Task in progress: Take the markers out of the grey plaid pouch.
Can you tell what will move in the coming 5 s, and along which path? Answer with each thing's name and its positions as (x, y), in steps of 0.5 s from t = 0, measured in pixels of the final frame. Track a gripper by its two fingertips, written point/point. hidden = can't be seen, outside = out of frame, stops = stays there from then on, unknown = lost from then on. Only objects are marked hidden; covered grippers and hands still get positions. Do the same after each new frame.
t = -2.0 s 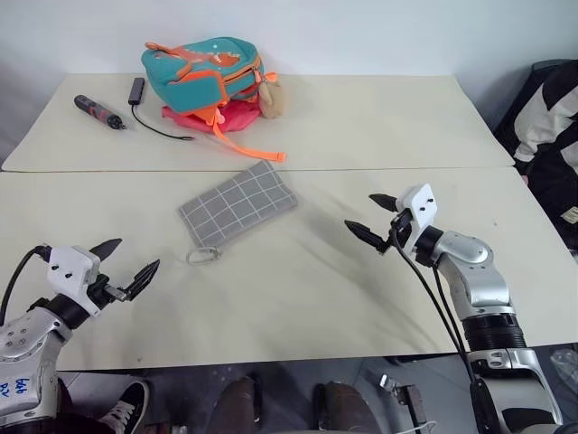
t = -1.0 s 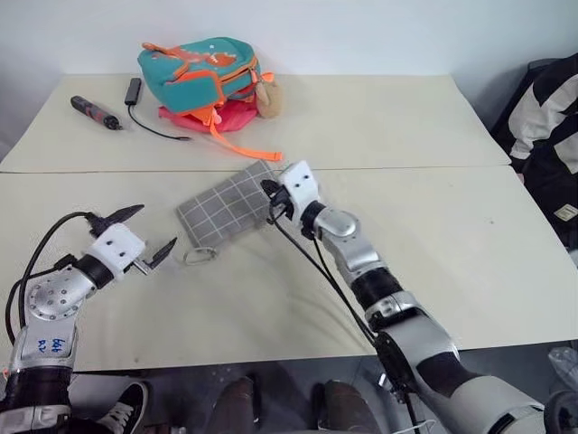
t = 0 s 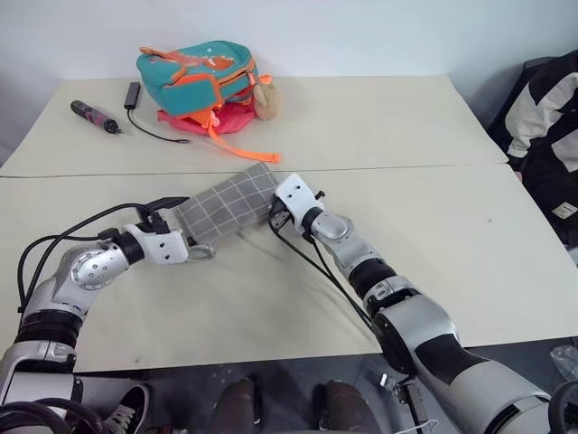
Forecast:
grey plaid pouch: (232, 206) (235, 202) (249, 202) (276, 208) (277, 208) (278, 208) (278, 208) (278, 208) (283, 208) stops
left gripper: (190, 197)/(199, 239) (202, 215)/(202, 227) (217, 222)/(215, 226) (248, 226)/(246, 231) (249, 227)/(247, 231) (250, 227)/(247, 231) (250, 227)/(247, 231) (250, 227)/(247, 231) (255, 228)/(253, 233) stops
right gripper: (272, 194)/(269, 199) (273, 196)/(271, 200) (290, 187)/(272, 207) (262, 215)/(247, 251) (266, 219)/(253, 253) (262, 220)/(249, 256) (261, 220)/(249, 256) (261, 220)/(249, 256) (255, 226)/(247, 258) (247, 235)/(247, 241) (247, 238)/(247, 241)

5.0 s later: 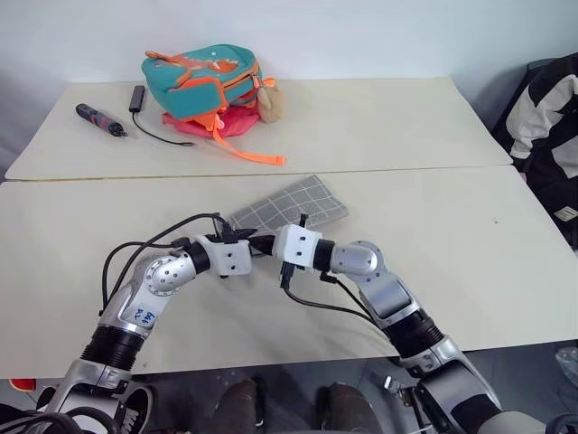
grey plaid pouch: (287, 209) (287, 209) (287, 210) (289, 203) (294, 204) (296, 204) (297, 207) (291, 213) (283, 213) (283, 211) (297, 216)
left gripper: (258, 229)/(256, 233) (258, 230)/(256, 233) (258, 229)/(256, 233) (260, 217)/(257, 222) (264, 215)/(261, 220) (265, 213)/(262, 219) (266, 215)/(263, 220) (259, 225)/(256, 229) (242, 222)/(239, 226) (239, 220)/(237, 224) (249, 215)/(249, 221)
right gripper: (247, 238)/(247, 241) (278, 236)/(279, 239) (271, 236)/(272, 240) (287, 259)/(275, 279) (275, 242)/(259, 258) (276, 239)/(262, 252) (274, 239)/(271, 243) (310, 243)/(306, 247) (362, 226)/(358, 229) (374, 220)/(366, 228) (329, 196)/(323, 206)

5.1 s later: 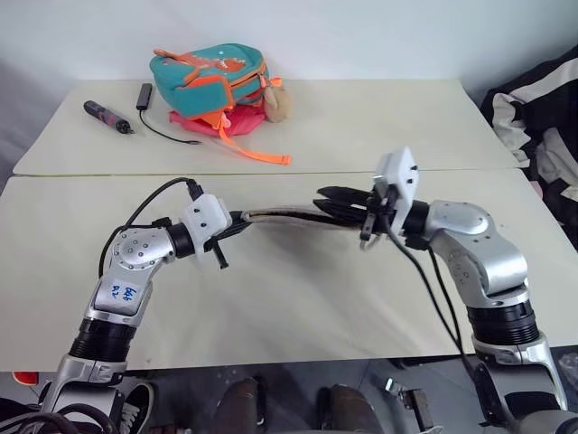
grey plaid pouch: (301, 218) (306, 219) (312, 220) (315, 224) (321, 227) (320, 232) (320, 235) (322, 230) stops
left gripper: (251, 214)/(252, 221) (258, 216)/(259, 223) (266, 219)/(266, 227) (270, 218)/(272, 226) (284, 238)/(285, 246) (286, 239)/(287, 249) (288, 242)/(290, 253) (280, 236)/(282, 245) (272, 230)/(275, 237) stops
right gripper: (317, 191)/(312, 201) (307, 211)/(307, 215) (308, 225)/(307, 229) (287, 215)/(286, 220) (301, 223)/(297, 234) (303, 224)/(298, 240) (303, 226)/(299, 247) (301, 223)/(297, 240) (301, 221)/(297, 236) (302, 220)/(298, 236) (300, 219)/(298, 241)

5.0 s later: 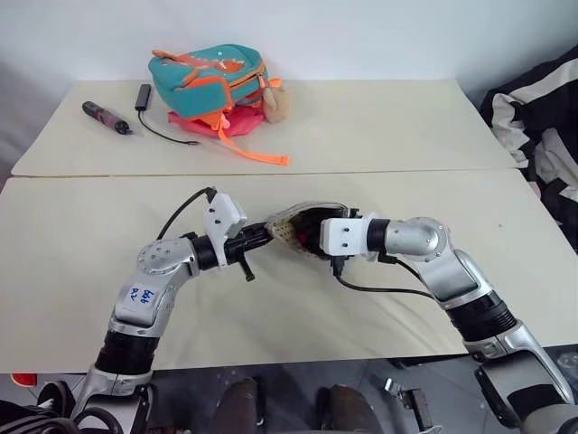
grey plaid pouch: (318, 230) (315, 229) (320, 231) (321, 231) (322, 227) (316, 220) (305, 209) (292, 197) (293, 194) (301, 192) (314, 189)
green highlighter marker: hidden hidden hidden hidden hidden hidden hidden (385, 202) (390, 230) (379, 234) (379, 234)
black marker with red ends: (321, 239) (321, 239) (324, 239) (325, 238) (325, 234) (318, 223) (307, 208) (295, 197) (294, 192) (305, 191) (323, 189)
left gripper: (272, 226)/(274, 236) (270, 224)/(274, 232) (273, 227)/(276, 235) (275, 227)/(277, 236) (278, 227)/(280, 237) (272, 223)/(276, 232) (261, 214)/(264, 220) (248, 204)/(251, 207) (249, 200)/(253, 204) (258, 199)/(262, 202) (271, 199)/(275, 202)
right gripper: (300, 219)/(298, 241) (302, 213)/(302, 241) (316, 214)/(316, 245) (324, 222)/(319, 246) (321, 220)/(317, 240) (323, 219)/(321, 230) (352, 200)/(348, 214) (387, 192)/(382, 206) (385, 224)/(382, 239) (353, 211)/(348, 237) (304, 182)/(300, 201)

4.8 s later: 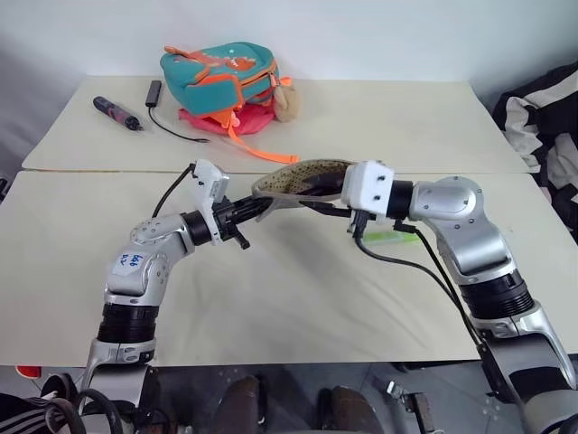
grey plaid pouch: (311, 187) (318, 190) (317, 193) (321, 206) (322, 214) (322, 220) (320, 218) (319, 211) (315, 209) (303, 201) (281, 189)
black marker with red ends: (320, 189) (327, 190) (325, 193) hidden hidden hidden hidden (318, 213) (311, 214) (309, 189) (363, 224)
left gripper: (269, 197)/(274, 200) (273, 201)/(277, 204) (274, 203)/(277, 206) (283, 212)/(286, 216) (289, 223)/(292, 227) (289, 228)/(293, 232) (284, 226)/(288, 231) (279, 218)/(283, 224) (273, 212)/(277, 218) (260, 205)/(264, 209) (239, 200)/(243, 203)
right gripper: (302, 180)/(298, 202) (306, 182)/(303, 200) (305, 179)/(302, 198) (301, 196)/(299, 207) (299, 210)/(298, 220) (296, 218)/(296, 228) (294, 218)/(294, 227) (295, 211)/(294, 218) (294, 209)/(292, 217) (301, 177)/(299, 192) (351, 215)/(349, 226)

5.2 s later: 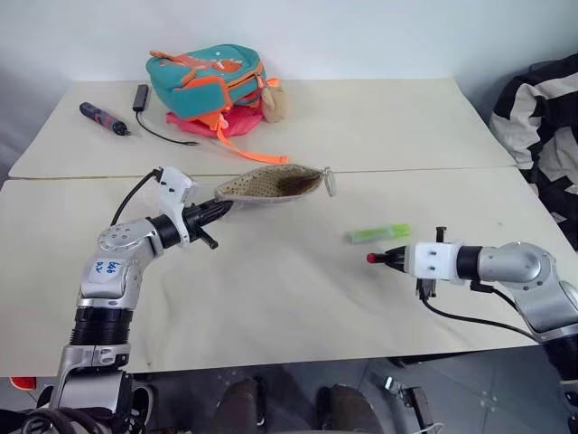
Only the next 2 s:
grey plaid pouch: (271, 184) (242, 181) (205, 178) (185, 190) (179, 197)
left gripper: (229, 199)/(234, 203) (208, 198)/(213, 201) (181, 197)/(186, 199) (160, 213)/(171, 218) (152, 219)/(180, 235)
right gripper: (380, 255)/(379, 260) (360, 234)/(352, 250) (336, 203)/(320, 233) (328, 194)/(309, 228) (338, 197)/(320, 227)

